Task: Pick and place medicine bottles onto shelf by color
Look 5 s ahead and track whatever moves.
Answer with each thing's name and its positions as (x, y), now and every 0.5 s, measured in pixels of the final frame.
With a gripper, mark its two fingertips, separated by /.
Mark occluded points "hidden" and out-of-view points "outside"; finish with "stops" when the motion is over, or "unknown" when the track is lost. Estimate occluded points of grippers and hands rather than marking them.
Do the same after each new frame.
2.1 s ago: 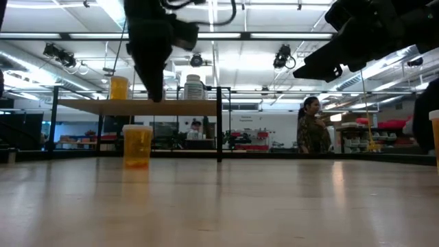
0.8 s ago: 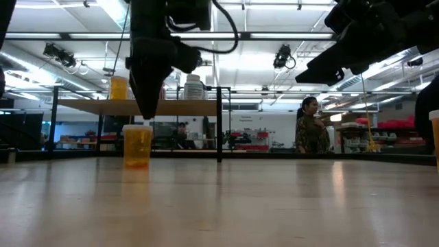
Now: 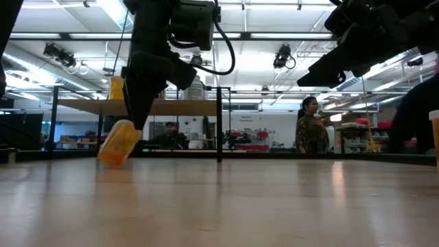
amber pill bottle with white cap: (119, 143) (103, 153) (103, 153) (100, 152) (93, 150) (98, 135) (115, 97) (132, 57) (103, 58) (91, 60) (83, 70)
robot's left gripper: (135, 130)/(138, 129) (118, 126)/(119, 127) (125, 133)/(126, 134) (121, 145)/(118, 148) (114, 154)/(109, 159) (116, 141)/(111, 143) (159, 67)/(166, 65) (141, 46)/(152, 49) (104, 50)/(116, 48) (88, 54)/(103, 53) (80, 64)/(98, 63)

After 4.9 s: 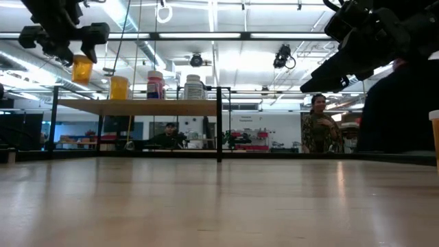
amber pill bottle with white cap: (82, 69) (86, 79) (88, 83) stops
robot's left gripper: (79, 62)/(96, 61) (83, 73)/(100, 74) (85, 80)/(103, 82) (84, 80)/(104, 82) (86, 74)/(105, 78) (112, 46)/(127, 47) (151, 21)/(160, 14) (184, 26)/(191, 20) (191, 40)/(197, 33) (198, 66)/(206, 63) (198, 67)/(205, 63)
robot's right gripper: (310, 78)/(299, 91) (310, 78)/(300, 91) (310, 79)/(300, 92) (310, 79)/(300, 92) (310, 79)/(300, 92) (314, 76)/(301, 91) (305, 45)/(292, 65) (370, 70)/(336, 88) outside/(401, 93) outside/(436, 128) outside/(426, 128)

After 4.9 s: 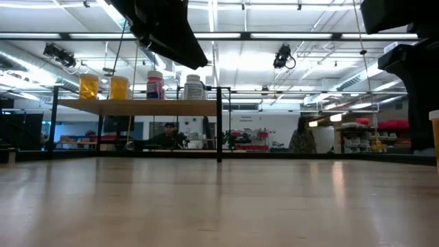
amber pill bottle with white cap: (438, 142) (427, 133) (415, 125) (376, 119) (273, 91) (215, 102) (182, 128) (174, 132) (172, 135) (169, 145) (168, 146)
robot's left gripper: (198, 67)/(205, 64) (197, 67)/(204, 64) (197, 67)/(204, 64) (170, 55)/(170, 53) (162, 36)/(160, 32) (159, 17)/(156, 15) outside (124, 2)/outside outside outside (133, 7)/(133, 5)
robot's right gripper: outside/(425, 128) outside/(433, 128) outside/(428, 122) (390, 99)/(363, 106) (269, 71)/(265, 80) (220, 89)/(219, 92) (177, 115)/(179, 116) (173, 115)/(176, 117) (172, 119)/(175, 121) (171, 118)/(174, 121) (211, 118)/(209, 122)

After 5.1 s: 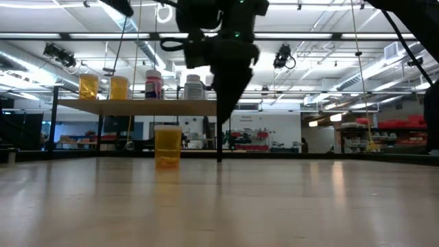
amber pill bottle with white cap: (168, 146) (168, 146) (166, 148) (163, 150) (160, 152) (163, 154) (162, 154) (161, 154) (155, 153) stops
robot's left gripper: (132, 16)/(133, 14) (160, 70)/(160, 67) (168, 94)/(172, 81) (166, 127)/(169, 122) (173, 136)/(175, 134) (182, 130)/(176, 130) (184, 133)/(161, 150) (182, 149)/(158, 165) (176, 149)/(150, 165) (174, 148)/(147, 163) (171, 155)/(145, 168)
robot's right gripper: (223, 117)/(221, 121) (259, 64)/(254, 73) outside/(296, 7) (330, 47)/(325, 49) (344, 57)/(336, 57) (342, 56)/(335, 56) (338, 54)/(331, 55) (336, 53)/(330, 54) stops

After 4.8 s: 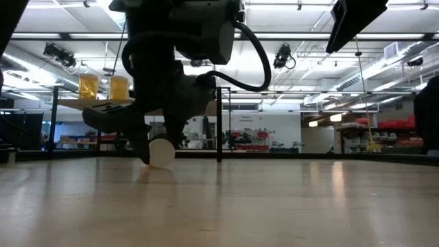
amber pill bottle with white cap: (157, 153) (150, 153) (141, 153) (140, 153) (143, 153) (145, 153) (151, 153) (154, 153) stops
robot's left gripper: (174, 149)/(147, 162) (171, 157)/(145, 170) (157, 151)/(127, 162) (153, 148)/(125, 158) (154, 142)/(118, 151) (147, 130)/(115, 142) (145, 113)/(142, 137) (145, 115)/(162, 128) (157, 138)/(182, 144) (145, 127)/(170, 133) (137, 149)/(167, 155)
robot's right gripper: (334, 51)/(328, 53) (334, 51)/(328, 53) (334, 51)/(328, 53) (334, 51)/(328, 53) (334, 51)/(328, 53) (337, 48)/(330, 50) (334, 42)/(328, 45) (329, 38)/(322, 41) (327, 39)/(319, 39) (311, 30)/(310, 31) (302, 22)/(304, 26)

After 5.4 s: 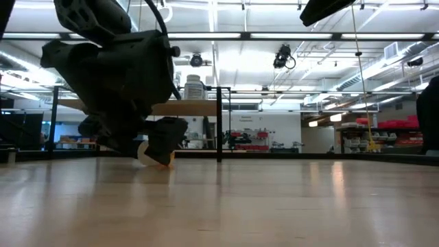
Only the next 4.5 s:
amber pill bottle with white cap: (156, 153) (156, 153) (158, 153) (157, 135) (154, 80) (158, 46) (160, 46) (162, 18) (173, 7) (186, 3)
robot's left gripper: (140, 157)/(168, 163) (141, 159)/(164, 165) (143, 160)/(162, 165) (146, 141)/(160, 150) (150, 78)/(159, 76) (149, 43)/(159, 38) (151, 51)/(158, 44) (140, 22)/(146, 3) (159, 8)/outside (168, 3)/outside
robot's right gripper: (301, 21)/(304, 26) (302, 21)/(304, 26) (302, 21)/(304, 26) (302, 22)/(304, 26) (302, 22)/(304, 26) (303, 23)/(304, 26) (293, 24)/(296, 25) (258, 1)/(257, 9) outside outside

